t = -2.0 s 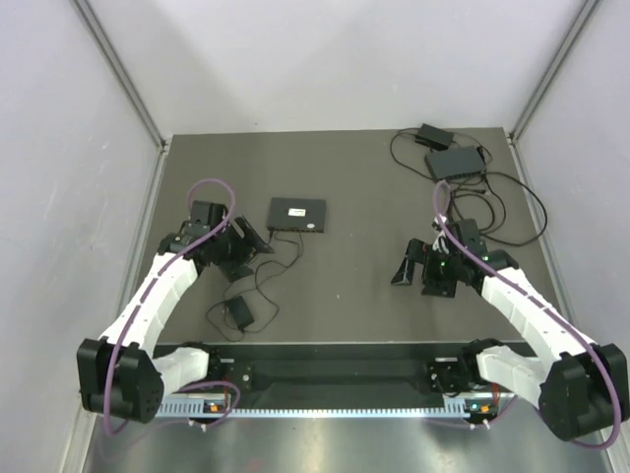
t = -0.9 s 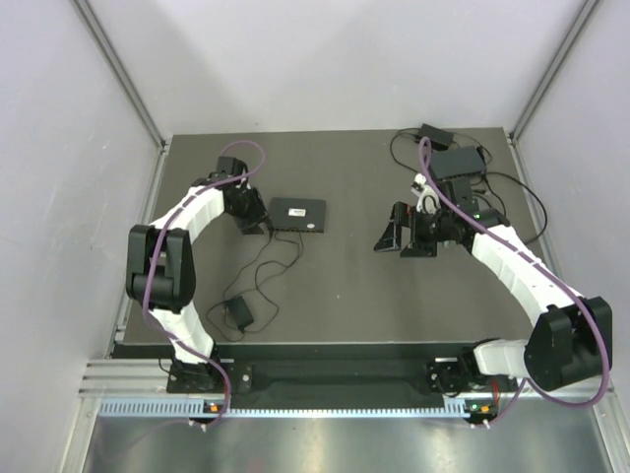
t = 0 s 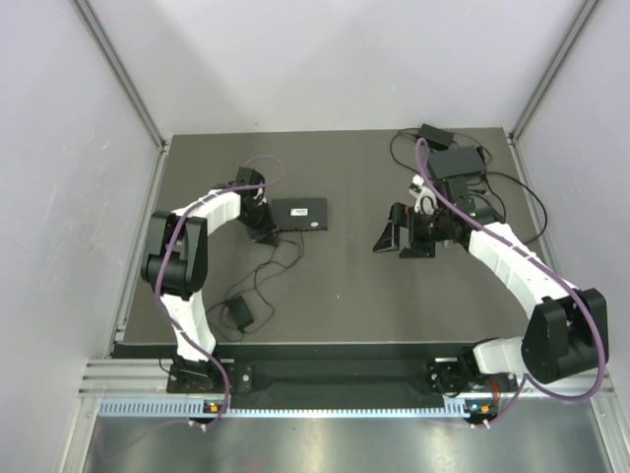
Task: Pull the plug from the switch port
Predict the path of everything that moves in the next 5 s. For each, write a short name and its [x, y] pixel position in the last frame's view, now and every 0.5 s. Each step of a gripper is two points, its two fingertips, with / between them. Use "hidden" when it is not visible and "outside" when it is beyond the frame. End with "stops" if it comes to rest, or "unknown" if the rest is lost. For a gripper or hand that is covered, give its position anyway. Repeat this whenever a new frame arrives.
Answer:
black network switch with white label: [298, 214] [323, 219] [323, 221] stops
black wall adapter with thin cable: [252, 291] [265, 297] [268, 298] [268, 298] [269, 299] [273, 303] stops
robot's left gripper: [278, 244]/[278, 244] [317, 257]/[317, 257] [314, 242]/[319, 240] [303, 220]/[307, 218] [308, 226]/[312, 223] [308, 229]/[312, 227] [309, 231]/[313, 228] [310, 233]/[312, 230] stops
robot's right gripper: [375, 249]/[400, 255] [373, 252]/[398, 258] [362, 241]/[381, 248] [331, 251]/[340, 255] [333, 262]/[334, 262] [353, 283]/[353, 283] [350, 257]/[366, 255] [325, 243]/[332, 242] [320, 250]/[325, 250] [316, 254]/[318, 254] [314, 256]/[315, 256]

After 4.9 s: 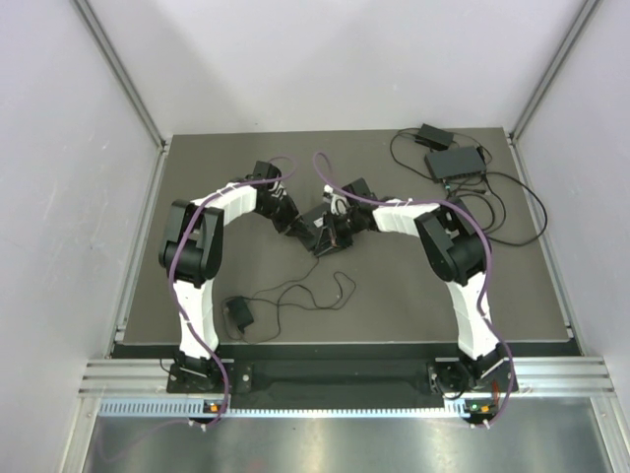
black network switch with white label: [322, 224] [322, 226] [324, 228] [327, 231] [329, 234] stops
robot's left gripper: [311, 236]/[313, 234] [311, 237]/[313, 236] [313, 239]/[314, 238] [315, 240]/[316, 239] [317, 240]/[318, 239] [317, 239]/[318, 237] [317, 238]/[318, 237] [315, 235]/[317, 233] [314, 247]/[318, 245] [305, 250]/[316, 247] [304, 277]/[317, 274]
robot's right gripper: [315, 256]/[315, 256] [314, 258]/[314, 258] [317, 260]/[317, 260] [327, 264]/[327, 264] [329, 268]/[329, 268] [334, 266]/[335, 266] [335, 270]/[335, 270] [338, 274]/[338, 274] [343, 276]/[343, 276] [350, 279]/[351, 279] [353, 282]/[362, 284]

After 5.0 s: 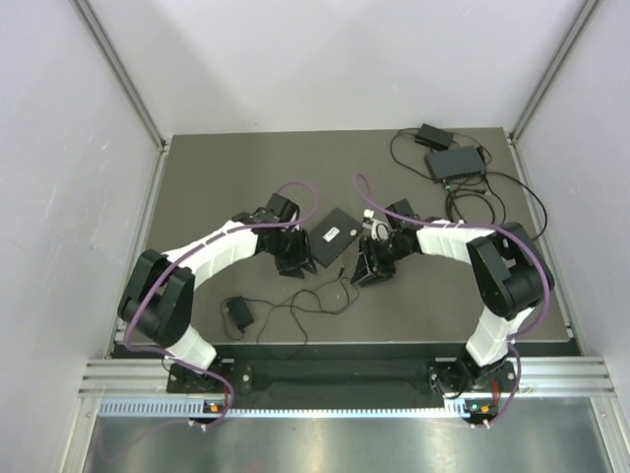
black wall adapter with thin cable: [282, 311] [282, 311] [282, 311] [281, 310] [275, 303] [234, 273] [220, 274] [218, 281] stops
robot's left gripper: [304, 276]/[317, 273] [305, 284]/[317, 283] [308, 288]/[319, 287] [311, 299]/[320, 298] [300, 288]/[300, 288] [230, 228]/[230, 228] [203, 232]/[218, 220] [234, 226]/[249, 214] [279, 250]/[292, 243] [280, 241]/[293, 235] [280, 237]/[293, 232]
robot's right gripper: [353, 283]/[361, 284] [364, 278]/[374, 278] [372, 281]/[382, 281] [373, 283]/[384, 284] [374, 283]/[384, 283] [374, 281]/[384, 282] [377, 284]/[387, 285] [374, 268]/[385, 270] [356, 237]/[364, 243] [347, 239]/[353, 245] [340, 244]/[345, 249]

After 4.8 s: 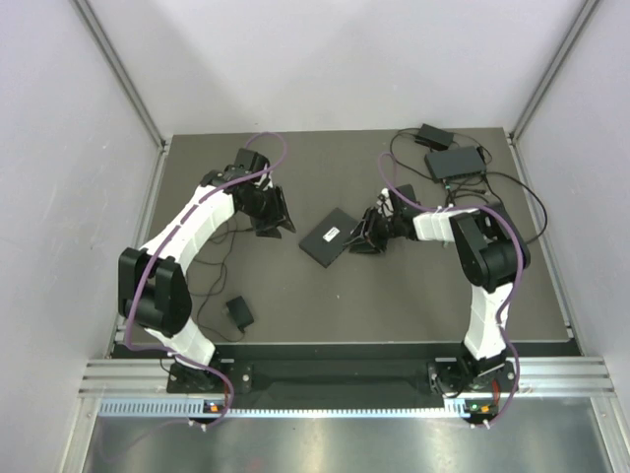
black network switch with white label: [332, 237] [318, 232] [304, 226] stops
plain dark network switch: [456, 164] [456, 164] [456, 164] [456, 164] [455, 164] [434, 181] [401, 206] [369, 232] [364, 234] stops
black power brick with cord: [434, 141] [434, 141] [434, 141] [434, 141] [434, 141] [432, 145] [429, 151] [425, 158] stops
thick black cable with teal plugs: [495, 208] [495, 208] [495, 208] [495, 208] [494, 209] [473, 225] [442, 251] [411, 277] [405, 280] stops
coiled black ethernet cable: [475, 208] [475, 208] [475, 208] [475, 208] [475, 209] [455, 225] [425, 251] [395, 277] [387, 281] stops
robot's left gripper: [281, 236]/[294, 230] [277, 238]/[290, 233] [275, 237]/[288, 232] [276, 236]/[289, 232] [276, 234]/[289, 230] [279, 231]/[292, 227] [282, 234]/[295, 229] [286, 236]/[297, 231] [296, 240]/[308, 235] [314, 237]/[325, 233] [302, 240]/[314, 236]
robot's right gripper: [343, 245]/[349, 250] [312, 234]/[316, 238] [352, 208]/[360, 214] [429, 173]/[450, 186] [444, 203]/[458, 209] [445, 214]/[446, 214] [395, 237]/[396, 237] [365, 277]/[366, 277] [362, 267]/[375, 267] [383, 246]/[394, 248] [368, 252]/[376, 254]

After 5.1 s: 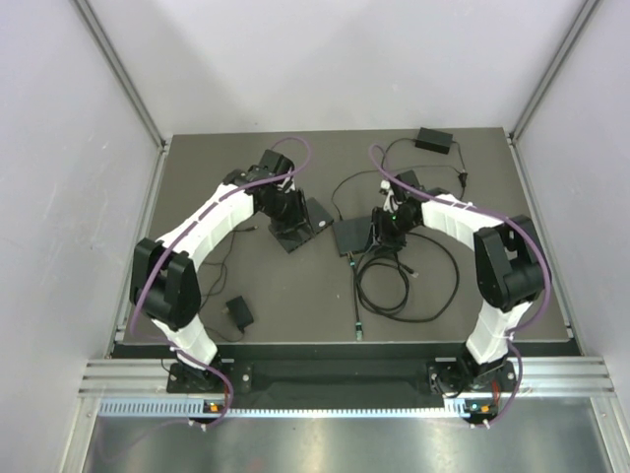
thick black cable with teal plugs: [403, 282] [403, 282] [407, 274] [431, 268] [444, 261] [449, 254] [455, 254] [455, 258] [453, 258] [452, 259] [436, 276]
coiled black ethernet cable: [385, 282] [385, 282] [386, 282] [393, 280] [402, 276] [407, 273] [407, 273] [407, 273] [407, 273] [407, 273] [393, 291]
robot's right gripper: [365, 253]/[374, 255] [359, 260]/[363, 261] [369, 246]/[369, 246] [439, 213]/[439, 213] [460, 204]/[460, 204] [444, 191]/[444, 191] [482, 192]/[482, 193] [494, 183]/[503, 198] [400, 188]/[411, 196] [381, 201]/[389, 205] [378, 226]/[383, 229]

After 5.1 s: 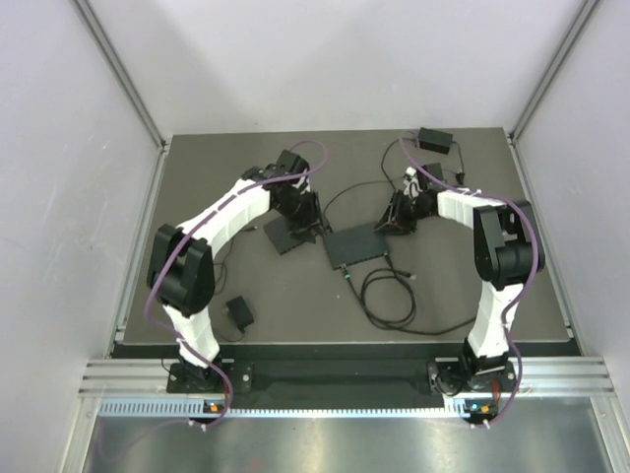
coiled black ethernet cable: [390, 295] [382, 300] [377, 304] [376, 304] [376, 304] [376, 303] [375, 303] [377, 303] [384, 292] [403, 263] [444, 218]
robot's left gripper: [316, 241]/[327, 238] [342, 249]/[352, 245] [344, 253]/[353, 249] [344, 256]/[353, 253] [344, 257]/[353, 254] [345, 259]/[353, 256] [345, 259]/[353, 256] [345, 259]/[353, 256] [340, 253]/[348, 251] [337, 247]/[346, 245] [335, 249]/[344, 247]
robot's right gripper: [375, 230]/[381, 233] [383, 241]/[395, 245] [382, 266]/[387, 268] [383, 261]/[387, 265] [381, 258]/[383, 262] [381, 261]/[381, 263] [380, 261]/[382, 263] [388, 267]/[389, 268] [396, 248]/[397, 249] [417, 203]/[418, 204] [472, 140]/[474, 141]

